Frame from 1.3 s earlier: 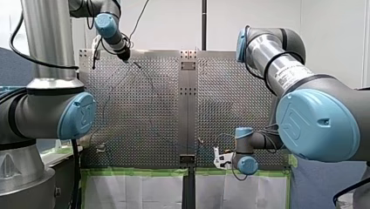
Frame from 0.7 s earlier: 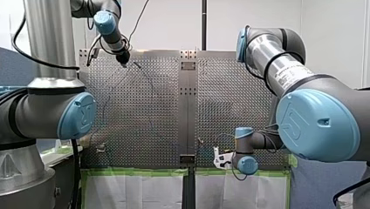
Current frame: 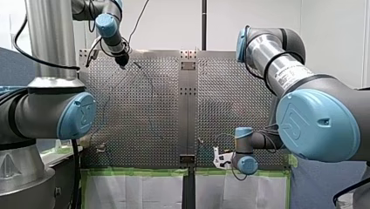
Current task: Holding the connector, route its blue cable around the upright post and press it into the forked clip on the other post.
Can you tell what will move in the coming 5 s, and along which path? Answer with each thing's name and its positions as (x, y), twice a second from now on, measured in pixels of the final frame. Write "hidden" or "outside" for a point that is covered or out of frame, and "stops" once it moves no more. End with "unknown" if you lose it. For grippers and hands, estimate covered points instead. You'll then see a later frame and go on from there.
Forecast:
robot's left gripper: (125, 64) (123, 64) (117, 64) (117, 64) (122, 60) (130, 68) (135, 71) (144, 70) (156, 72) (152, 61) (145, 63)

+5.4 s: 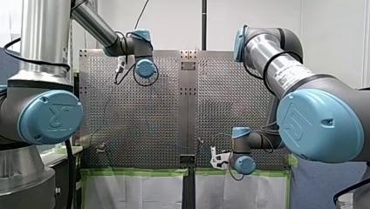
robot's left gripper: (145, 68) (146, 69) (144, 72) (143, 74) (145, 83) (147, 95) (149, 98) (150, 106) (148, 112) (145, 121) (148, 124)

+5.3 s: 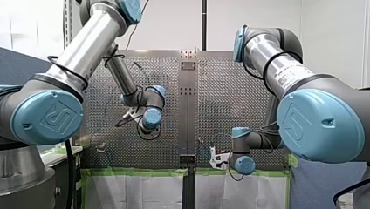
robot's left gripper: (148, 131) (153, 136) (163, 137) (167, 140) (171, 140) (173, 139) (165, 142) (161, 142) (165, 145) (173, 144) (180, 147)

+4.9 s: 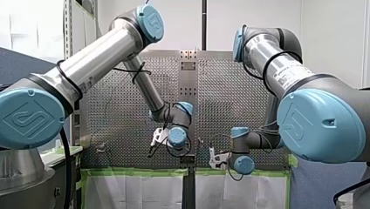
robot's left gripper: (180, 145) (181, 149) (184, 155) (187, 154) (186, 153) (180, 152) (179, 152) stops

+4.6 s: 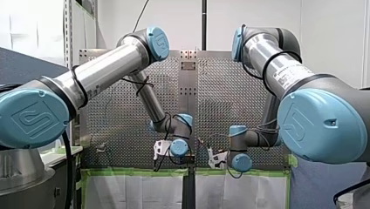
robot's left gripper: (179, 150) (178, 150) (180, 150) (184, 151) (185, 151) (190, 151) (192, 150) (193, 149) (191, 148) stops
robot's right gripper: (223, 156) (224, 155) (224, 155) (224, 154) (228, 153) (230, 152) (234, 152) (235, 151) (234, 144) stops

